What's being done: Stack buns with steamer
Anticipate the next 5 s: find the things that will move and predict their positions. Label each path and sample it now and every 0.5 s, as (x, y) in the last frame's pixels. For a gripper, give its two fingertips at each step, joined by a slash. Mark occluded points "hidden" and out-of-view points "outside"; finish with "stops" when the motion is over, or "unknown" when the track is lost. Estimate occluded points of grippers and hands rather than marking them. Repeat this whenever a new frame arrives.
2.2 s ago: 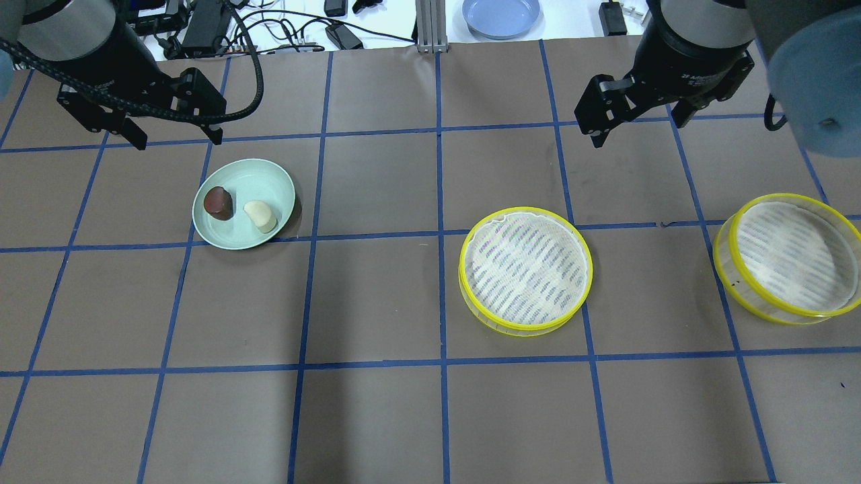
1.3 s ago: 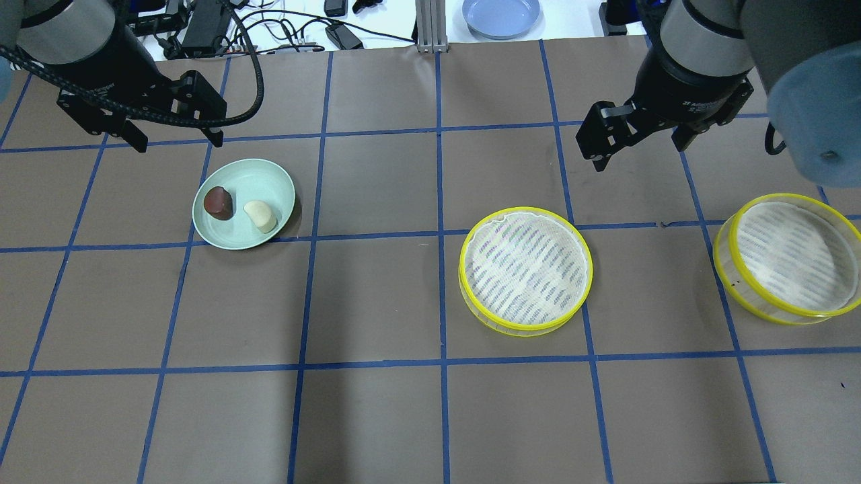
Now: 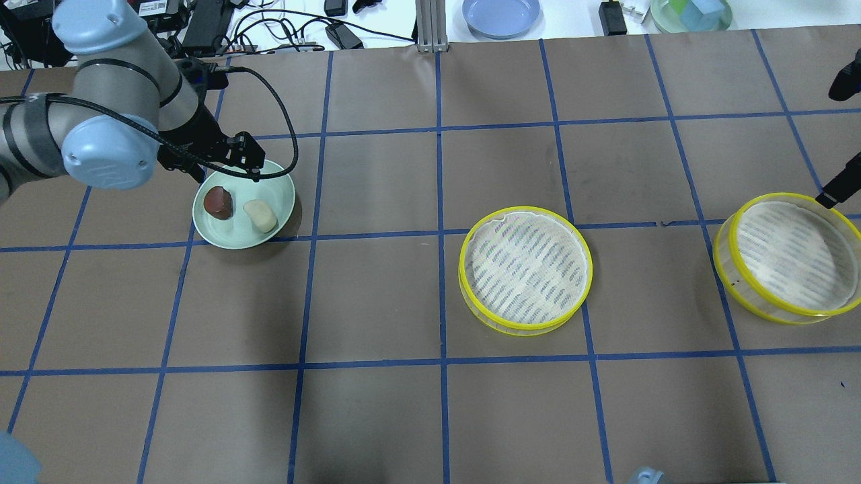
white bun: (260, 214) (260, 214) (252, 215) (241, 210) (246, 184) (322, 197) (399, 211) (476, 225) (504, 254) (524, 238) (521, 238)
yellow-rimmed steamer tray: (790, 258) (790, 258) (794, 264) (797, 269) (784, 258) (752, 255) (719, 253) (686, 250) (686, 250) (668, 251) (616, 252)
robot's left gripper: (205, 180)/(256, 178) (232, 193)/(277, 193) (240, 203)/(277, 204) (230, 204)/(238, 204) (239, 168)/(244, 168) (320, 152)/(323, 151) (415, 170)/(419, 169) (468, 215)/(472, 214) (484, 241)/(492, 239) (438, 219)/(480, 205) (311, 162)/(361, 152)
robot's right gripper: (824, 205)/outside (833, 234)/(859, 200) (825, 236)/(840, 216) (834, 228)/(836, 225) (817, 215)/(820, 212) (745, 210)/(749, 208) (735, 214)/(739, 212) (733, 214)/(737, 212) (732, 216)/(736, 214) (725, 220)/(729, 218) (672, 227)/(676, 226)

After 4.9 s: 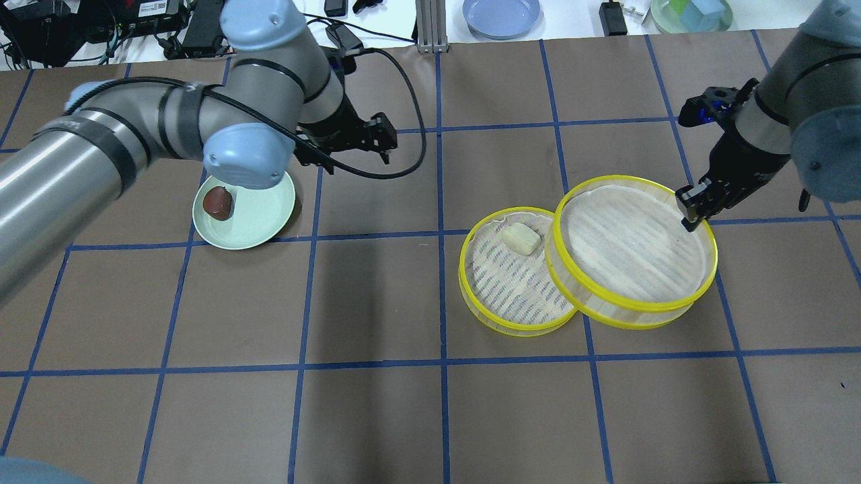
brown bun: (218, 203) (218, 203) (218, 203) (217, 203) (215, 206) (216, 202) (218, 181) (285, 165) (381, 182) (451, 227) (479, 257)
yellow-rimmed steamer tray: (631, 251) (556, 255) (535, 257) (534, 258) (532, 257) (525, 259) stops
robot's left gripper: (336, 171)/(387, 161) (223, 157)/(274, 156) (194, 180)/(241, 186) (188, 188)/(230, 201) (196, 199)/(233, 211) (212, 206)/(223, 209) (212, 181)/(219, 182) (264, 157)/(269, 157) (404, 179)/(409, 177) (484, 239)/(490, 236) (474, 258)/(499, 248)
robot's right gripper: (686, 227)/(690, 225) (611, 230)/(615, 229) (591, 232)/(595, 230) (591, 232)/(595, 231) (586, 233)/(591, 232) (579, 234)/(585, 232) (571, 211)/(603, 201) (588, 137)/(654, 118) (602, 151)/(676, 136) (605, 155)/(681, 141) (607, 155)/(682, 140)

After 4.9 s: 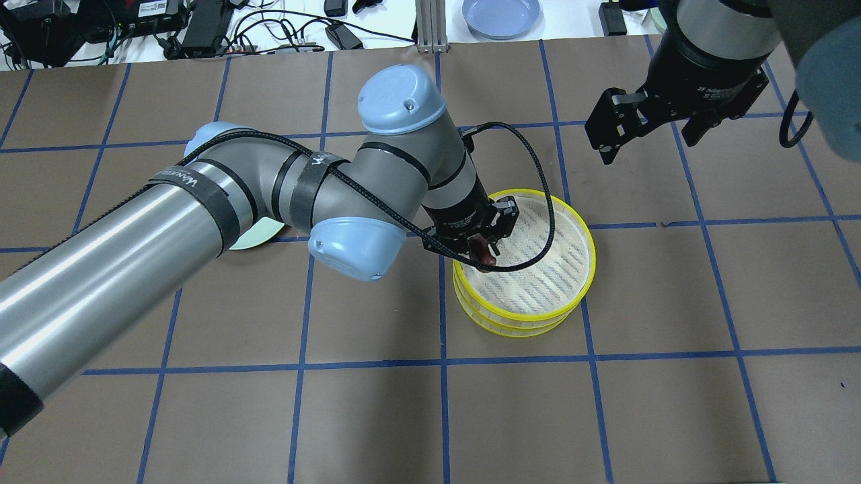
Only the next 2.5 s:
robot's left gripper: (481, 256)/(492, 251) (455, 248)/(508, 230) (359, 188)/(415, 178) (220, 140)/(281, 135) (158, 136)/(227, 132) (156, 142)/(226, 137)
robot's right gripper: (606, 156)/(682, 141) (610, 152)/(686, 137) (625, 148)/(705, 131) stops

